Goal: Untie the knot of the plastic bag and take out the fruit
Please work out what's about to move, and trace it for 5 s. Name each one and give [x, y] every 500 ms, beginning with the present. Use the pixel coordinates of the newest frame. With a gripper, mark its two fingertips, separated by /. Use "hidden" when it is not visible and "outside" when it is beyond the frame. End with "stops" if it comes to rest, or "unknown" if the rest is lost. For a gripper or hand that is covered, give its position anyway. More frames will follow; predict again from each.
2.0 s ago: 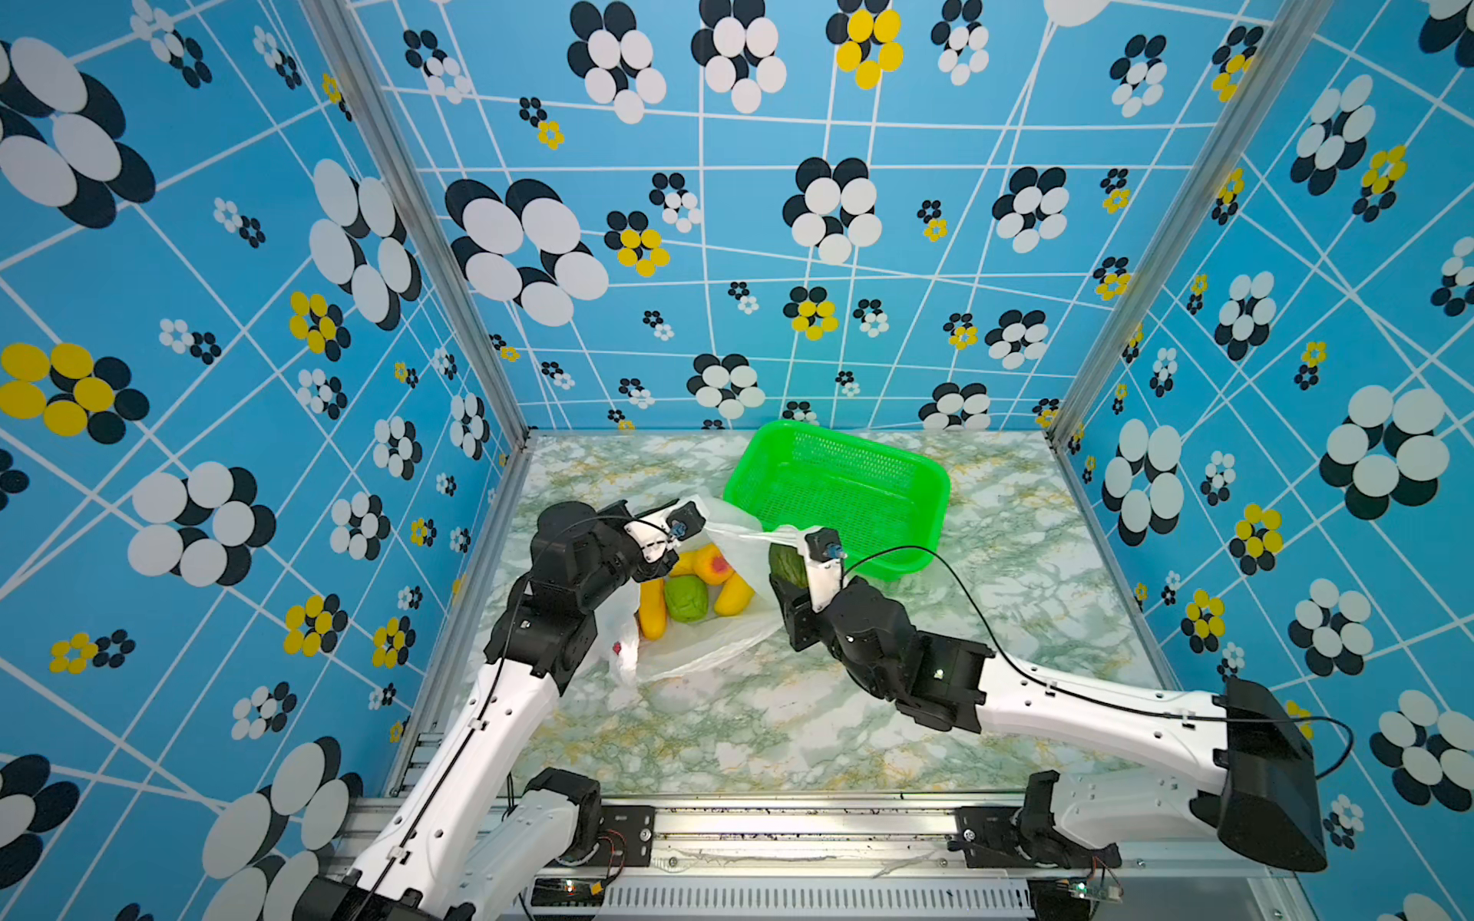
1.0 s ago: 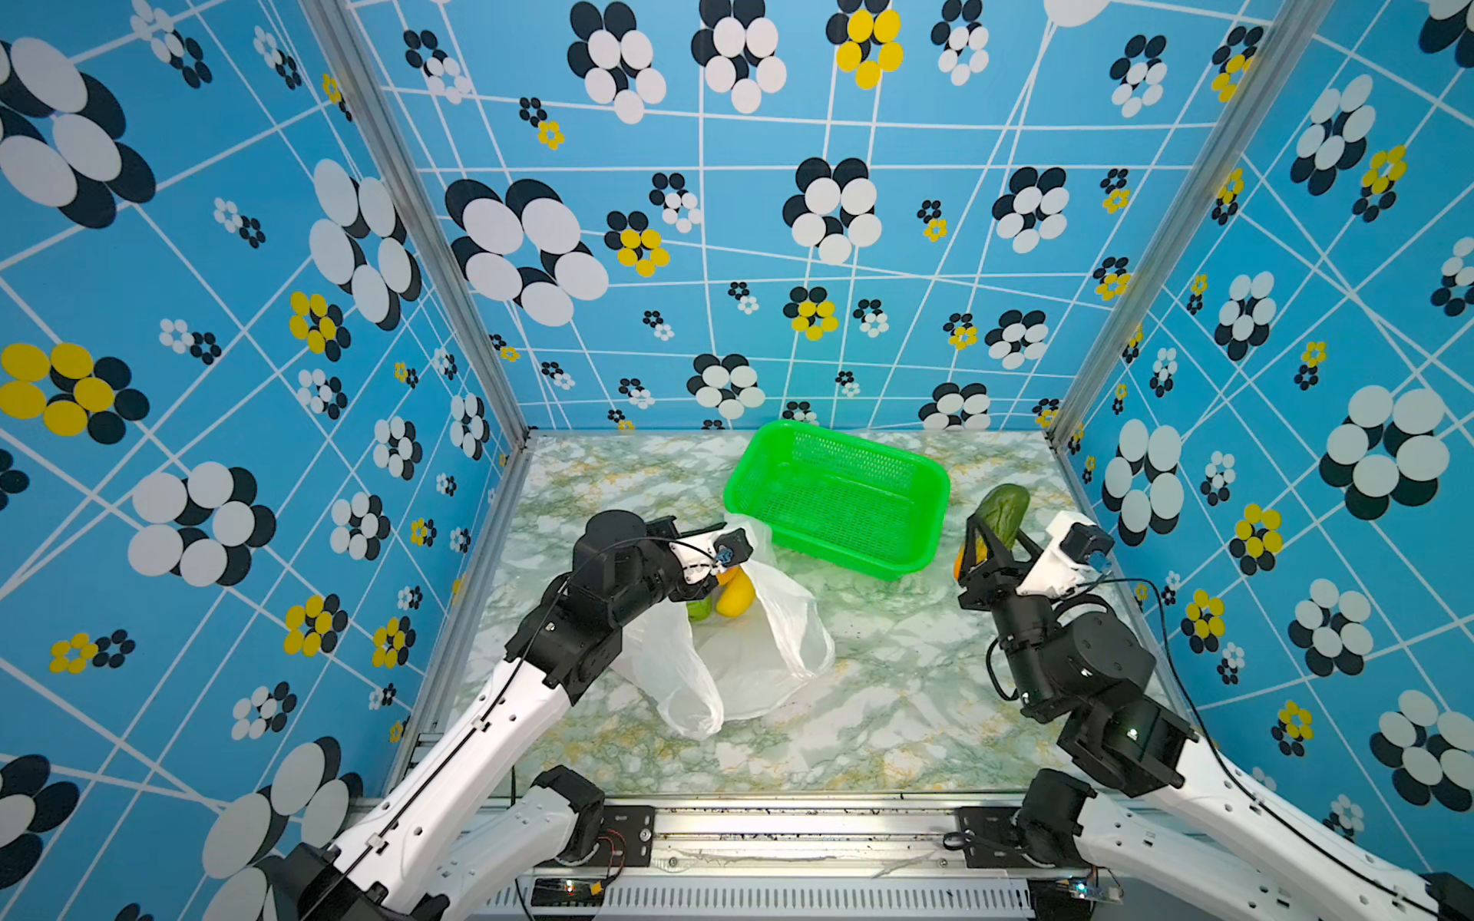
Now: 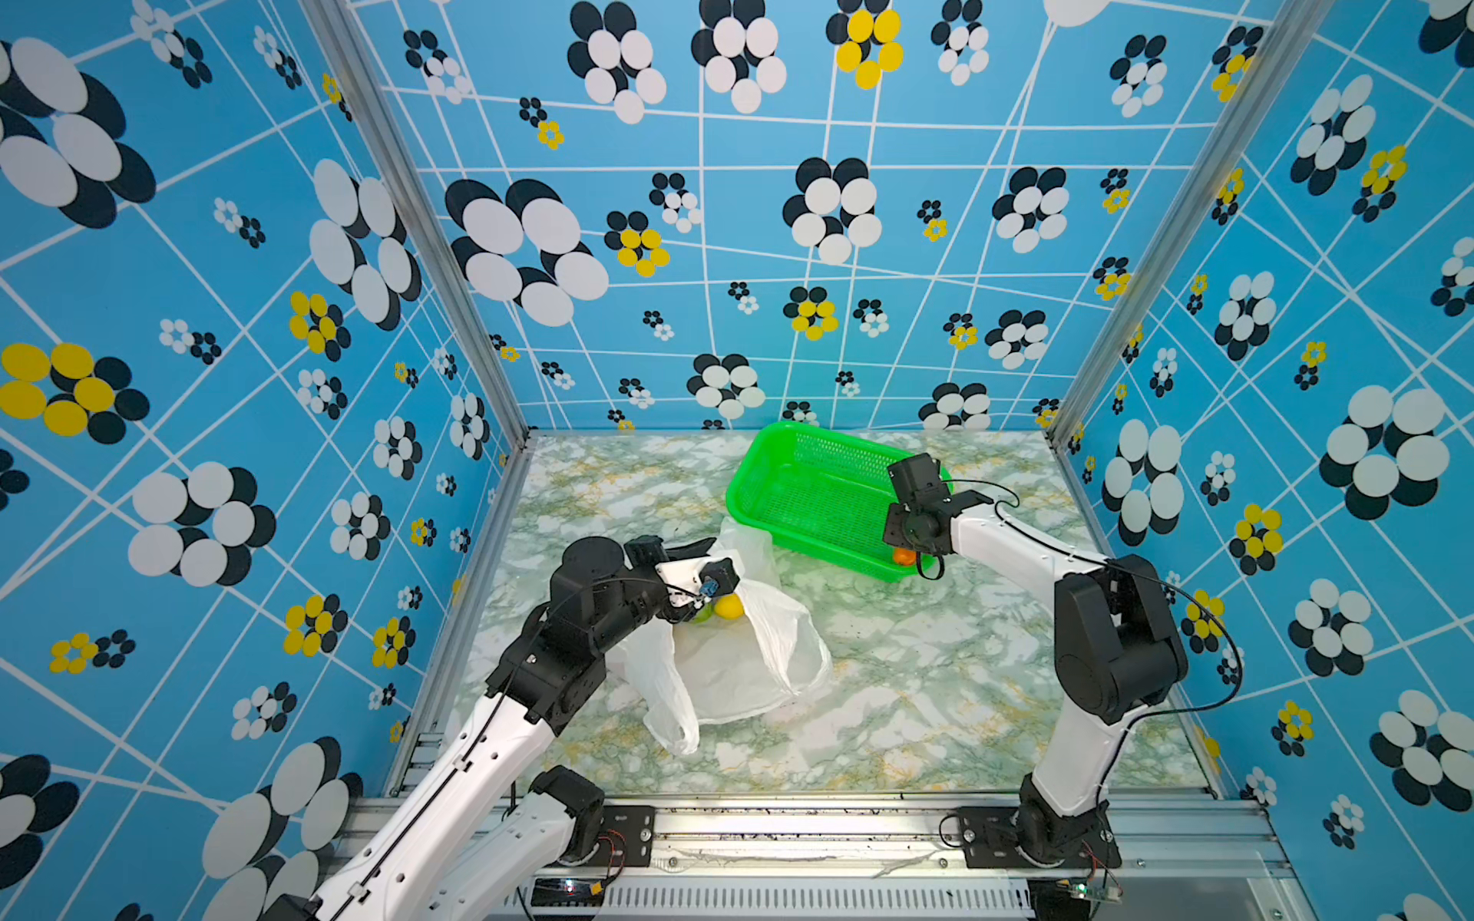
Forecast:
white plastic bag: [719, 638] [716, 638] [716, 638] [716, 638] [716, 637] [715, 631] [709, 629] [709, 631] [703, 632] [696, 632] [689, 633]
robot's right gripper: [898, 529]/[920, 534] [915, 540]/[938, 545] [897, 544]/[935, 552] [903, 520]/[959, 534] [974, 502]/[1020, 534] [886, 553]/[913, 544] [747, 696]/[764, 651] [679, 691]/[688, 674] [707, 623]/[714, 617] [690, 629]/[713, 612] [668, 609]/[701, 587]

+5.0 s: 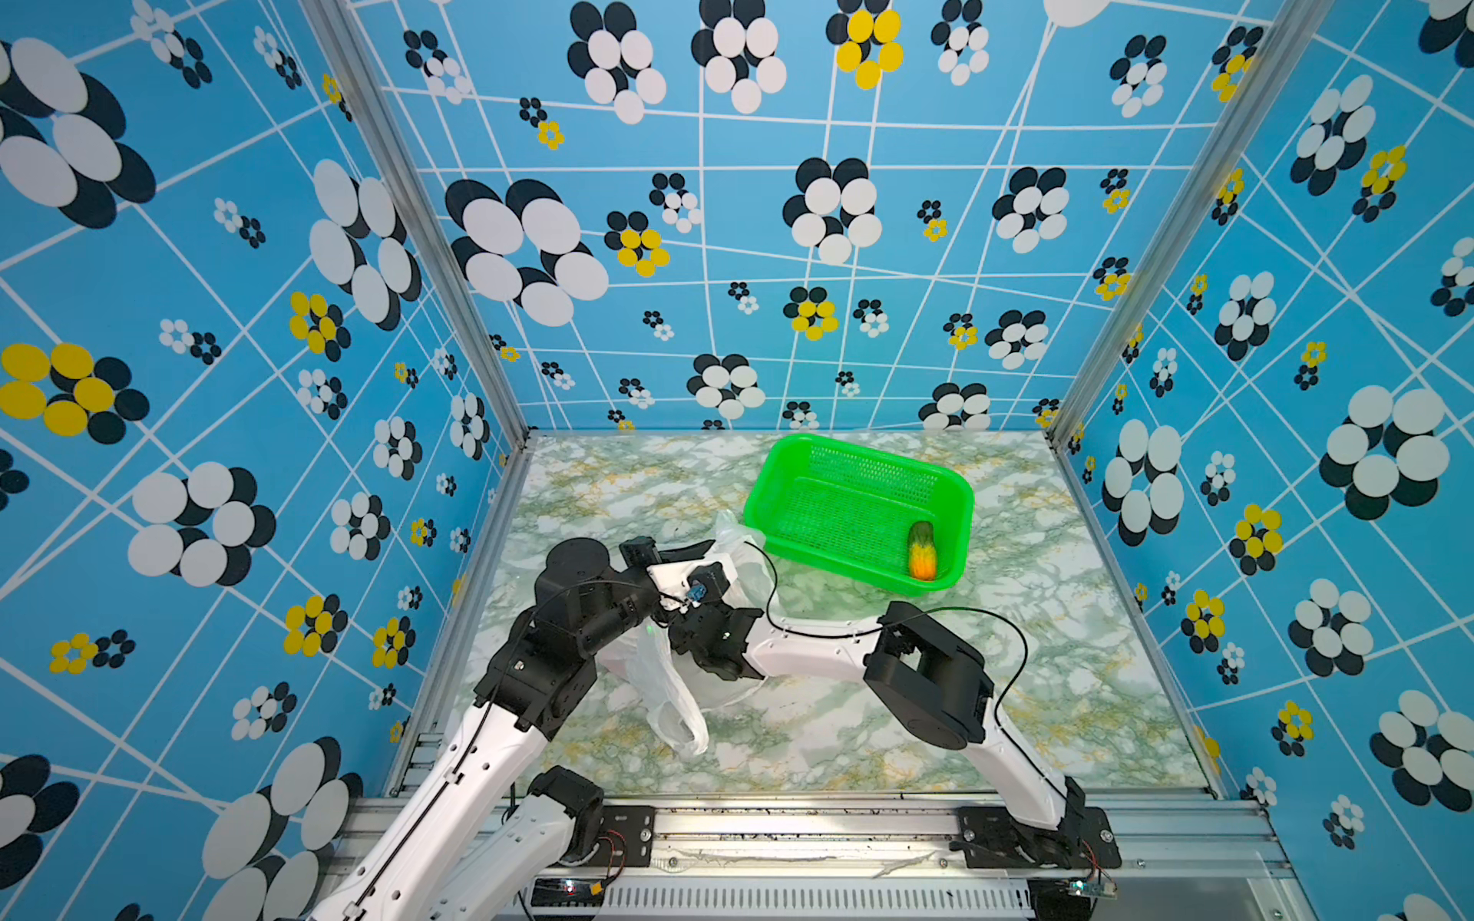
white plastic bag: [689, 633] [686, 633] [703, 615] [702, 607] [698, 603] [703, 612] stops
round green fruit: hidden hidden hidden [725, 593] [816, 529] [899, 495] hidden hidden hidden hidden hidden
robot's left gripper: [713, 542]/[713, 544] [709, 538]/[710, 540] [686, 515]/[687, 516] stops
robot's right gripper: [668, 609]/[701, 587] [673, 611]/[699, 593] [699, 615]/[729, 600] [709, 609]/[742, 592] [799, 539]/[838, 529] [894, 493]/[932, 497] [891, 514]/[922, 521] [880, 547]/[908, 555] [889, 548]/[921, 559] stops

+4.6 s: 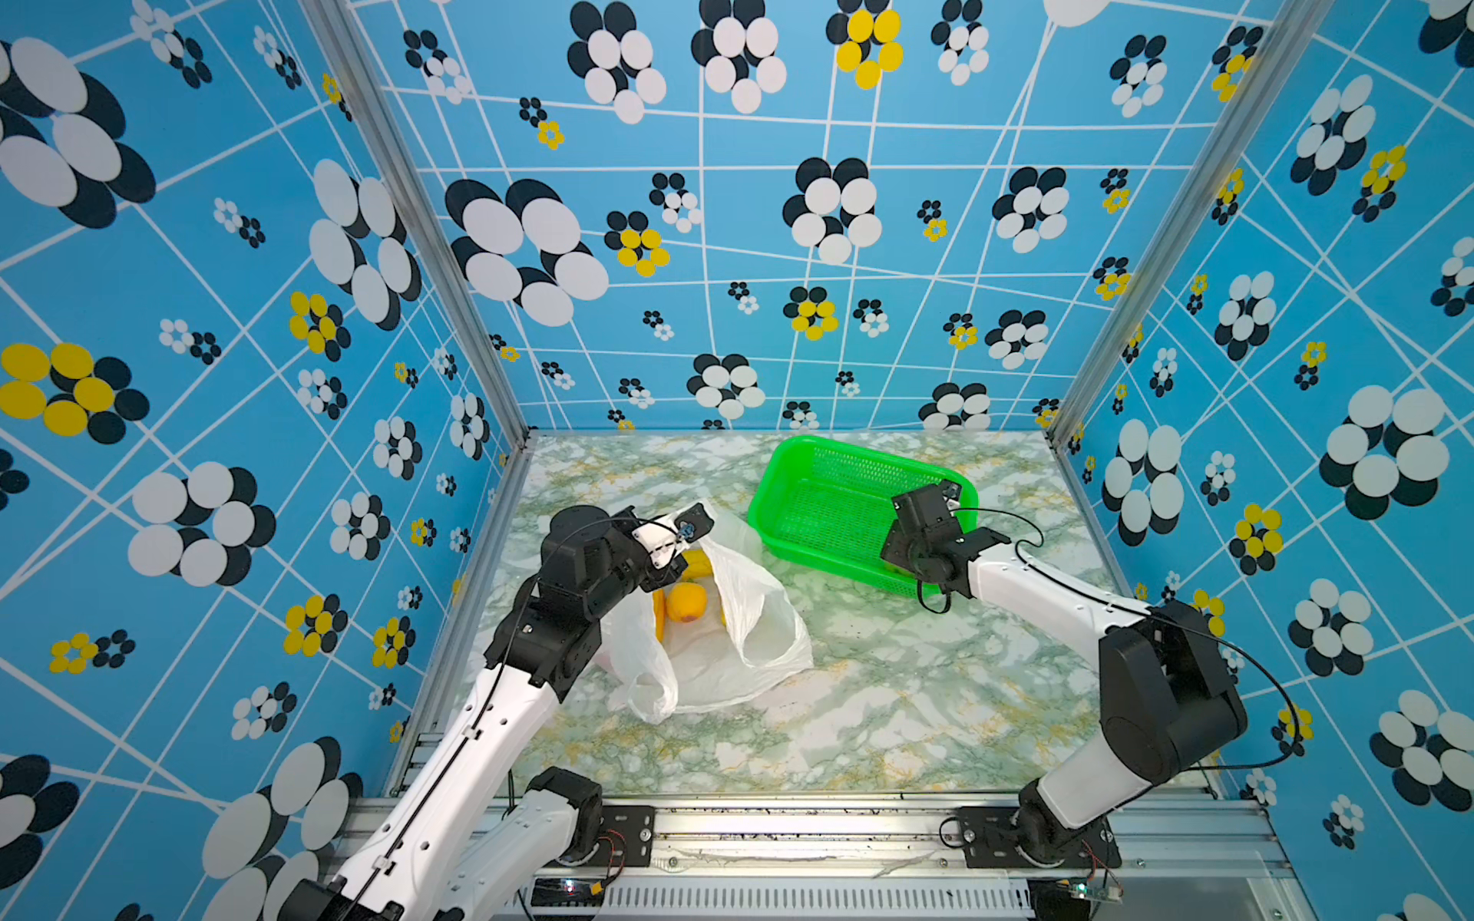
small orange fruit: [684, 601] [684, 601] [684, 601] [684, 601] [684, 601] [680, 601] hidden hidden hidden hidden [751, 578]
robot's right gripper: [894, 541]/[931, 555] [892, 539]/[927, 553] [824, 543]/[858, 534] [709, 656]/[729, 623] [676, 640]/[696, 621] [690, 632]/[717, 619] [667, 613]/[708, 597] [673, 598]/[703, 583] [692, 613]/[723, 593] [705, 604]/[739, 582] [738, 578]/[777, 558]

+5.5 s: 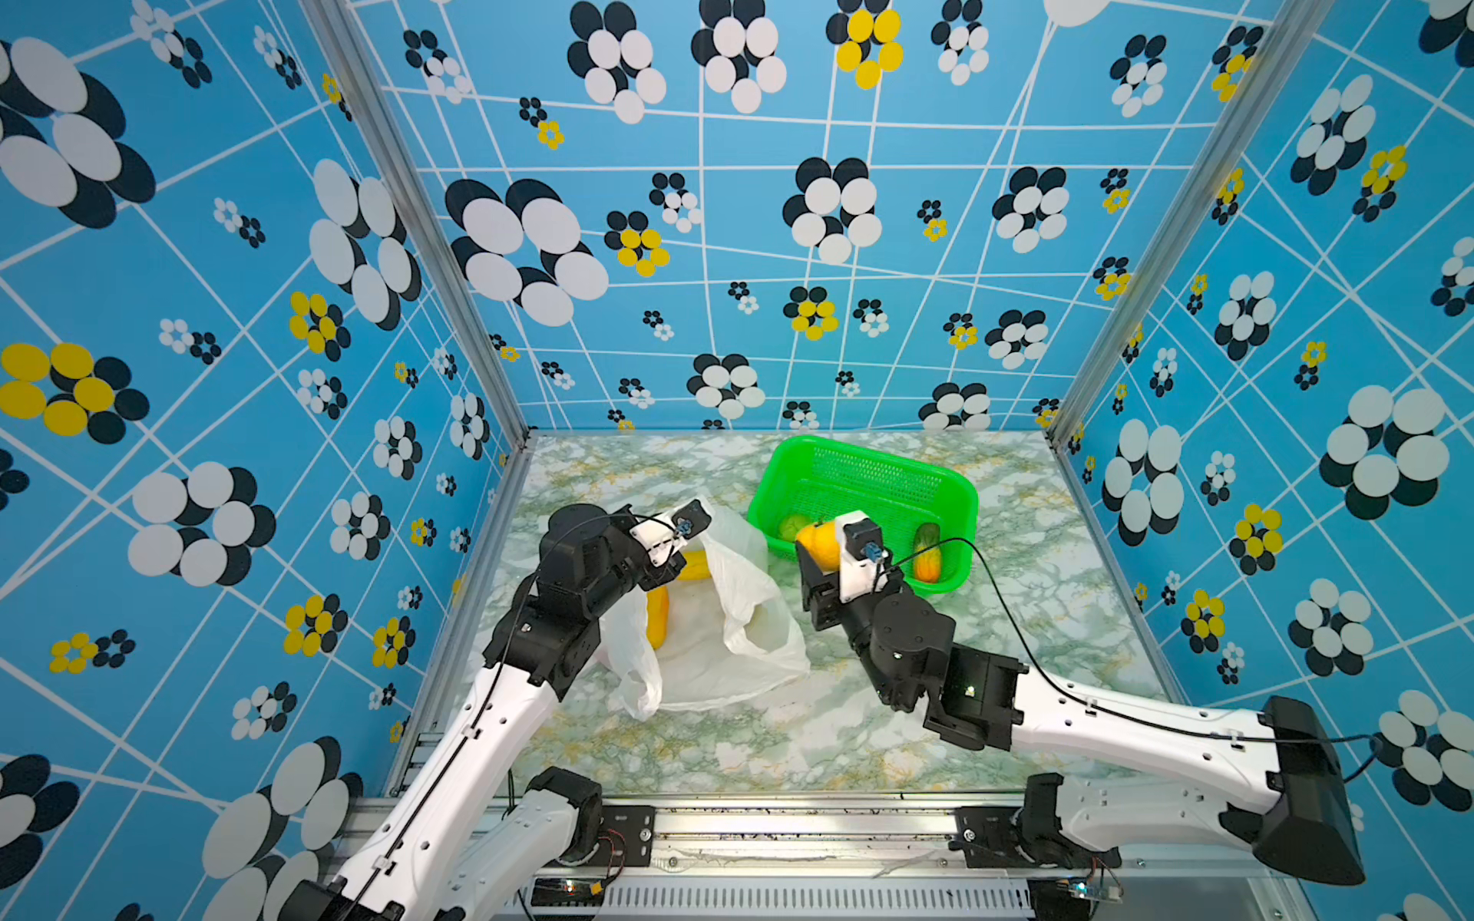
small orange fruit: [820, 543] [906, 520] hidden hidden hidden [861, 550] hidden [859, 557] hidden [861, 560] [861, 560]
robot's right gripper: [799, 544]/[842, 531] [907, 507]/[946, 518] [866, 510]/[900, 518] [841, 545]/[873, 551] [841, 546]/[874, 553] [847, 532]/[883, 540] [838, 547]/[875, 555] [839, 534]/[884, 544] [801, 548]/[846, 533] [685, 656]/[715, 627] [673, 643]/[703, 622]

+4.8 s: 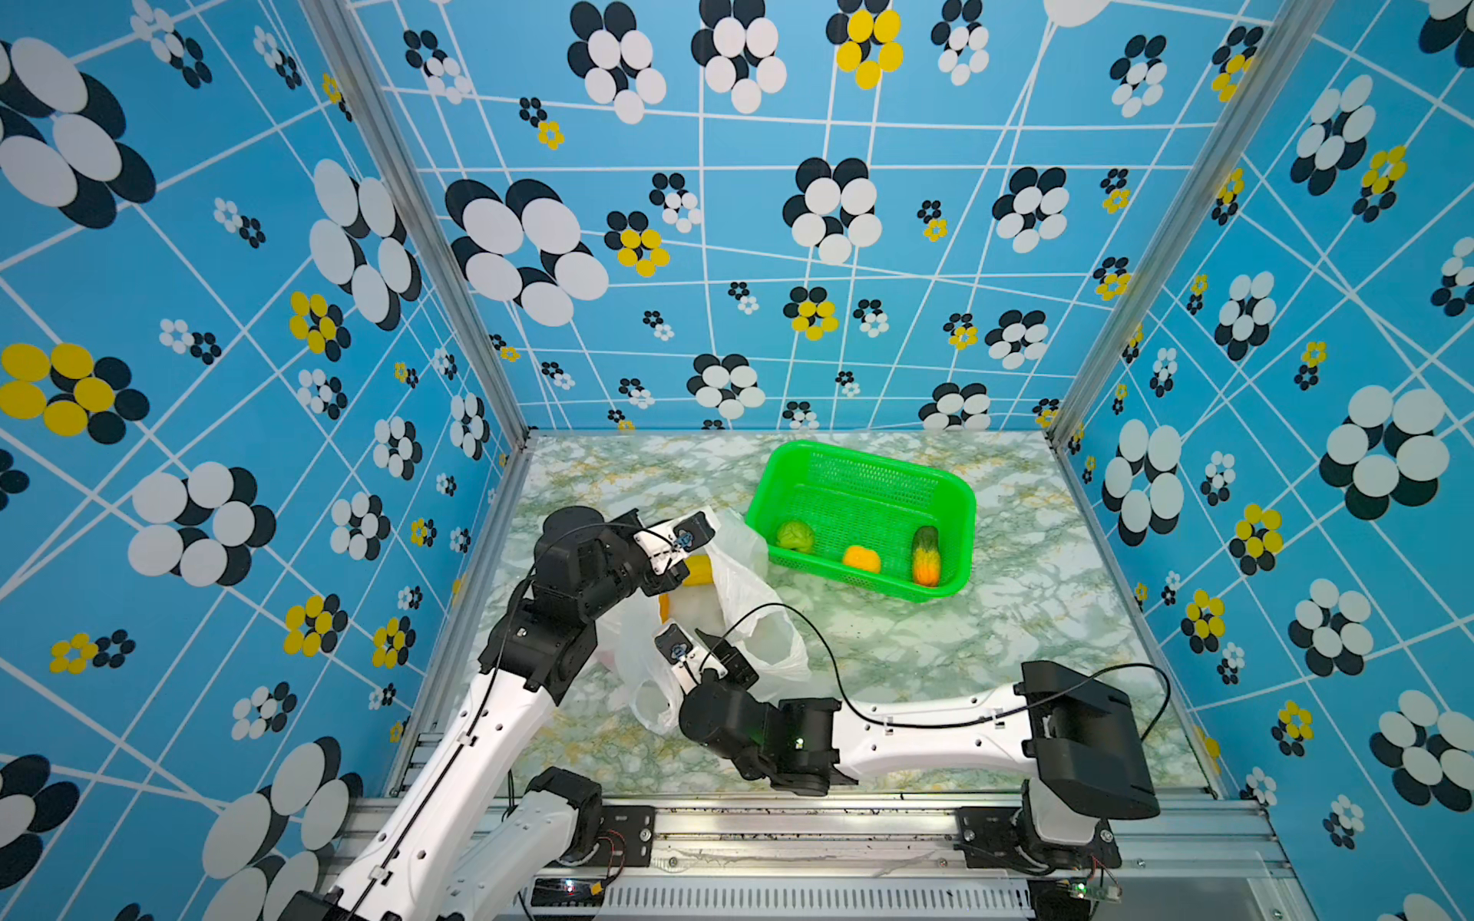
yellow mango: hidden [730, 592] hidden hidden hidden [700, 594] [746, 573] [824, 539] [911, 499] hidden [896, 550]
robot's right gripper: [669, 657]/[697, 633] [702, 612]/[738, 596] [713, 606]/[760, 591] [716, 592]/[747, 585] [726, 597]/[745, 591] [690, 619]/[707, 609] [737, 588]/[758, 579] [783, 566]/[805, 558] [910, 521]/[933, 523] [897, 545]/[913, 550] [883, 556]/[909, 568]

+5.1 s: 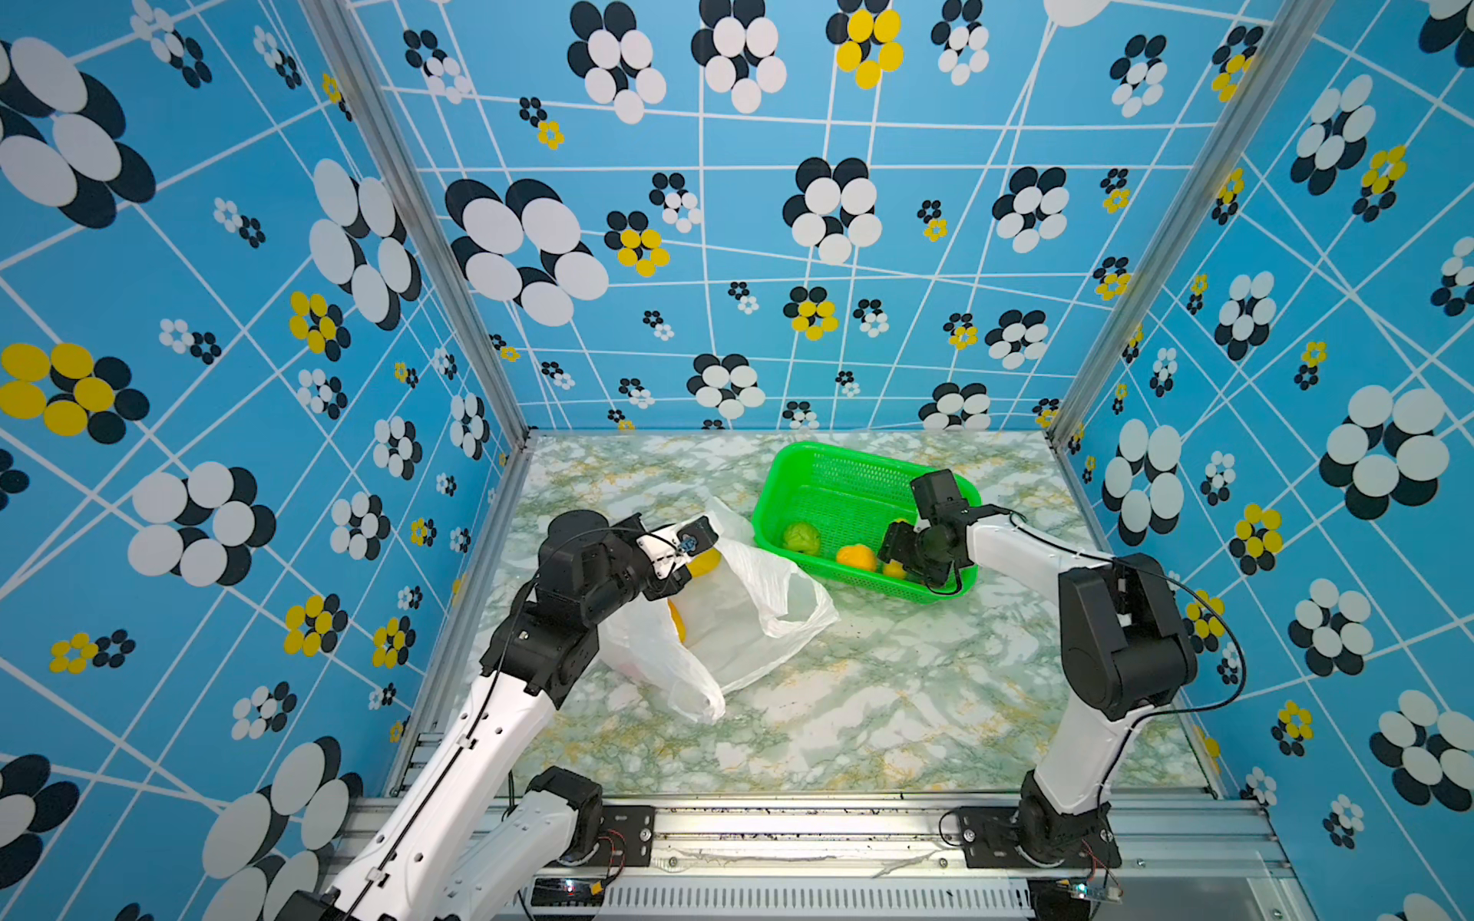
white plastic bag: [712, 610] [709, 616] [707, 622] [704, 622] [701, 622] [698, 622] [694, 623] [688, 624] [683, 626] [675, 626] [667, 626]
robot's right gripper: [880, 555]/[913, 570] [888, 532]/[916, 544] [808, 582]/[832, 562] [700, 658]/[718, 634] [677, 665]/[701, 642] [687, 658]/[715, 640] [638, 660]/[674, 638] [620, 655]/[654, 632] [621, 647]/[657, 624] [583, 628]/[623, 603] [594, 612]/[637, 592]

